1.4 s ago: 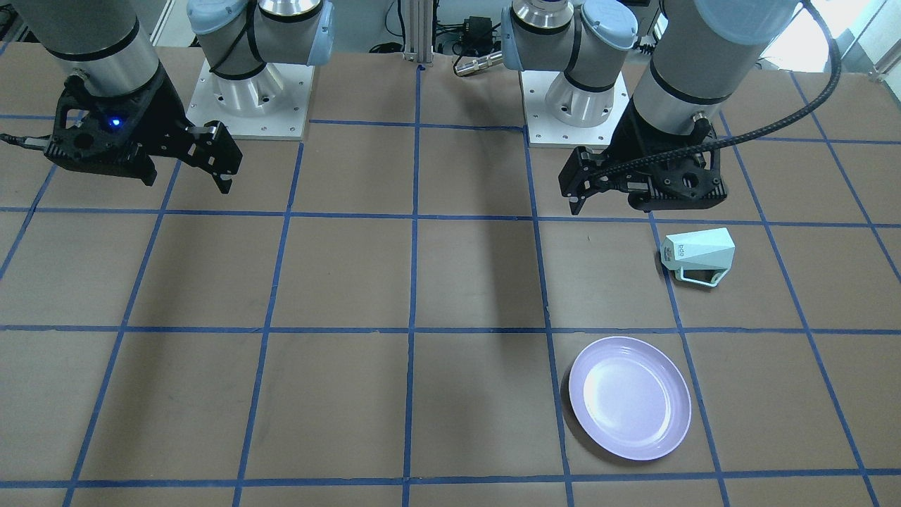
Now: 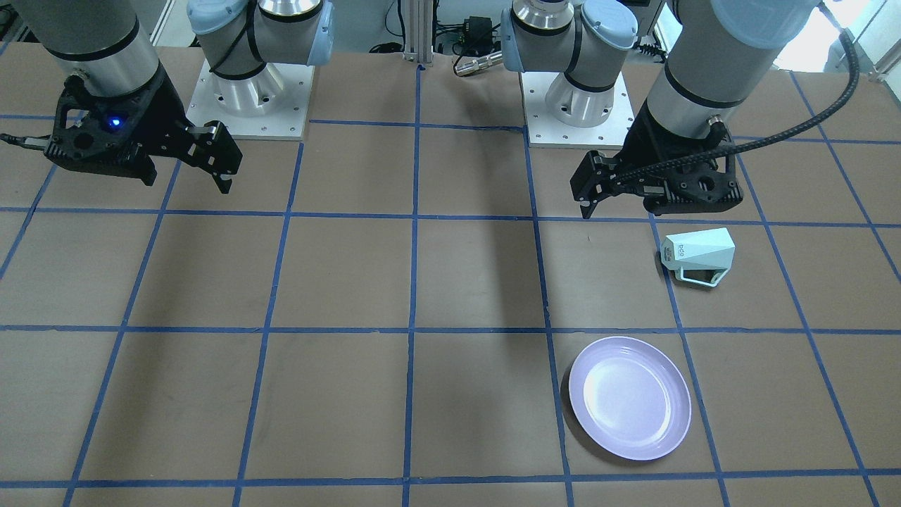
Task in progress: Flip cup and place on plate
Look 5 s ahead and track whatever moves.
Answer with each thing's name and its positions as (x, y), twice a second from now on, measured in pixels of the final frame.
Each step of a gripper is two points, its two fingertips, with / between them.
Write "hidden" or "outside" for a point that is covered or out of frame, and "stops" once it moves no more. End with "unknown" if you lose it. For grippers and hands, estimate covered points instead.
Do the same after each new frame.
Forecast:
robot's left gripper: (650, 211)/(586, 214) (656, 213)/(592, 216) (655, 213)/(591, 216) (655, 215)/(591, 217) (656, 216)/(592, 218) (671, 219)/(608, 223) (731, 226)/(673, 235) (799, 224)/(750, 234) (827, 222)/(786, 225) (803, 231)/(770, 225) (773, 245)/(745, 234)

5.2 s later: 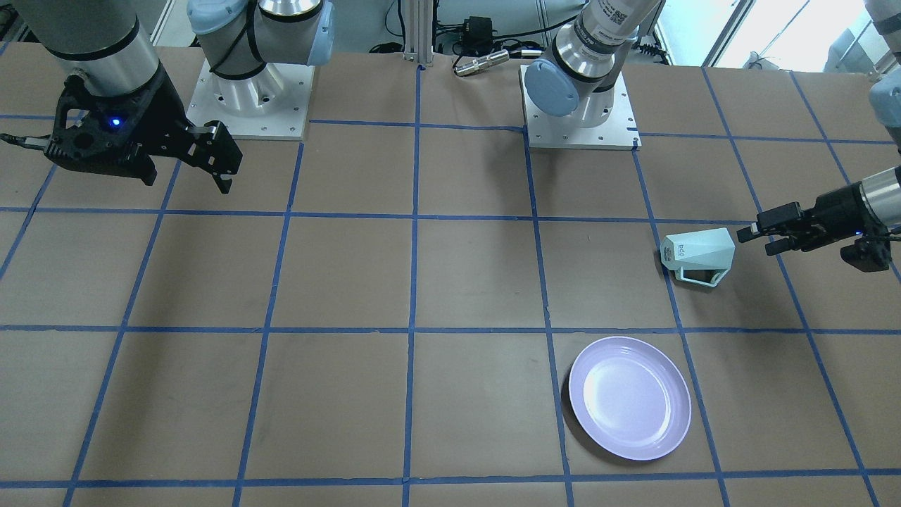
mint green faceted cup: (698, 254) (698, 254) (698, 254) (698, 254) (702, 252) (706, 251) (731, 251) (756, 256) (726, 308) (697, 359) (674, 378)
robot's left gripper: (765, 250)/(739, 238) (740, 255)/(718, 242) (725, 254)/(705, 243) (716, 249)/(698, 238) (711, 251)/(696, 241) (711, 249)/(706, 247) (736, 251)/(734, 251) (764, 256)/(762, 256) (766, 298)/(763, 298) (694, 345)/(690, 345) (644, 368)/(640, 367)

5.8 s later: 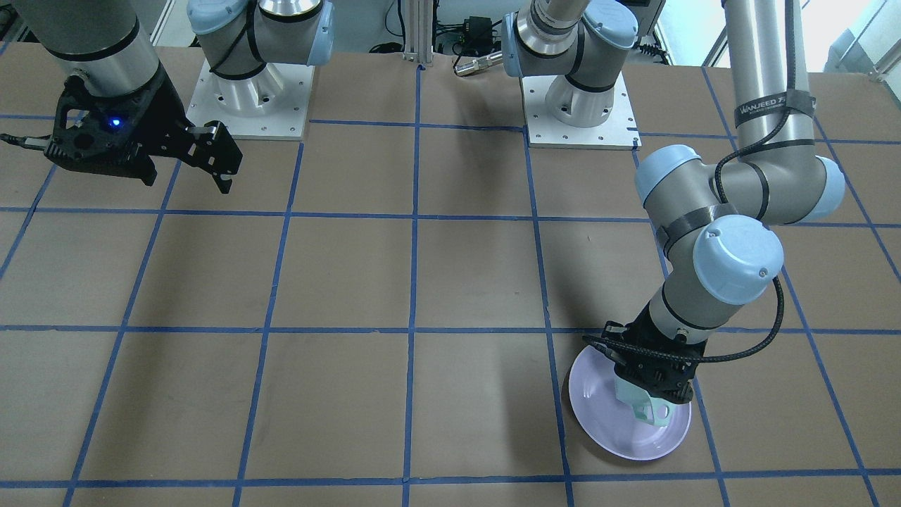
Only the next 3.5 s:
robot's left gripper: (629, 372)/(625, 371) (627, 373)/(622, 371) (644, 378)/(609, 361) (675, 357)/(614, 336) (683, 311)/(616, 307) (676, 261)/(610, 265) (659, 240)/(594, 242) (660, 233)/(596, 236)

